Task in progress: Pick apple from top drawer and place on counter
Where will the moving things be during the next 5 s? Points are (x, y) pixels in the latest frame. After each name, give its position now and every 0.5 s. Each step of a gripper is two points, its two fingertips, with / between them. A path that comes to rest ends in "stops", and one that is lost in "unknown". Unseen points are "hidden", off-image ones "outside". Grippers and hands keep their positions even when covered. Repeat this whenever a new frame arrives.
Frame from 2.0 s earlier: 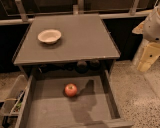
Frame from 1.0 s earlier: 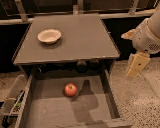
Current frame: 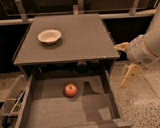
robot gripper: (114, 47)/(122, 87) (106, 56)/(113, 95) (98, 65)/(105, 103) (93, 72)/(98, 109) (90, 73)/(95, 110) (88, 73)/(92, 108) (83, 72)/(87, 104) (81, 72)/(83, 103) (78, 72)/(79, 102) (74, 74)/(75, 102) (71, 77)/(72, 104)

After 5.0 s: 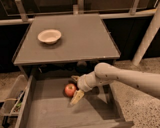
red apple: (71, 90) (71, 91) (71, 91) (73, 89) (78, 85) (85, 76) (92, 64) (94, 57) (92, 52) (91, 44) (90, 38)
robot gripper: (71, 77)/(72, 104) (70, 81)/(70, 100) (69, 83)/(69, 98) (71, 82)/(71, 96) (76, 77)/(76, 93) (83, 67)/(83, 84) (89, 56)/(89, 73) (91, 48)/(91, 65) (90, 43)/(90, 60) (89, 36)/(88, 53) (89, 30)/(87, 46)

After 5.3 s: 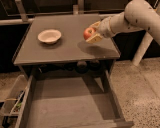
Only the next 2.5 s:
red apple: (90, 34) (86, 34) (80, 35) (78, 37) (77, 38) (77, 40)
robot gripper: (89, 27)/(86, 41) (85, 27)/(82, 40) (78, 28)/(76, 40) (76, 30)/(74, 43) (76, 31)/(74, 44) (76, 33)/(74, 46)

